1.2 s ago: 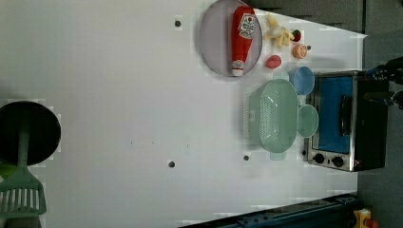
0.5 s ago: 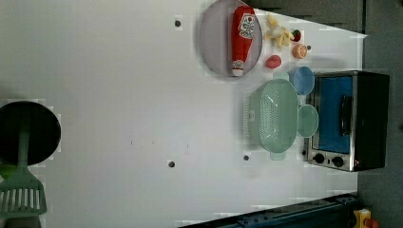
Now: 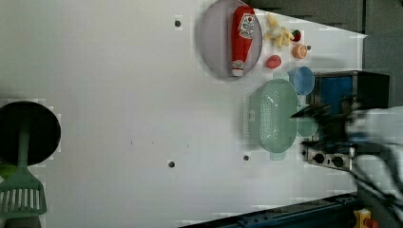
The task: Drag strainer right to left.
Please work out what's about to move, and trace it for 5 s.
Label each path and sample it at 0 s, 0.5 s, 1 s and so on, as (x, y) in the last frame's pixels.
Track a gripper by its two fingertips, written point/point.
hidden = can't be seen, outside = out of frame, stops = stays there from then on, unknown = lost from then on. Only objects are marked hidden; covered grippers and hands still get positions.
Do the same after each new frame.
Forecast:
green strainer: (271, 117) (271, 117) (270, 117) (263, 118) (253, 122) (234, 126) (210, 124) (188, 127) (176, 128) (164, 125) (152, 124)
black robot gripper: (290, 117)/(301, 143) (263, 113)/(267, 139) (251, 105)/(254, 133) (246, 107)/(250, 133) (239, 110)/(243, 134) (217, 112)/(220, 137) (191, 109)/(195, 138) (170, 110)/(174, 139) (154, 109)/(156, 139) (138, 106)/(139, 138) (133, 110)/(138, 142)

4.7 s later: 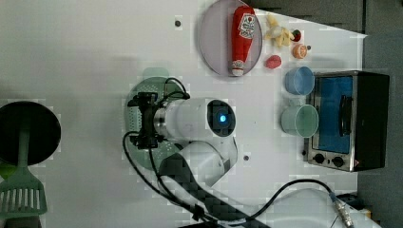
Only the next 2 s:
black robot gripper: (127, 105)/(129, 138) (137, 115)/(145, 145) outside outside outside

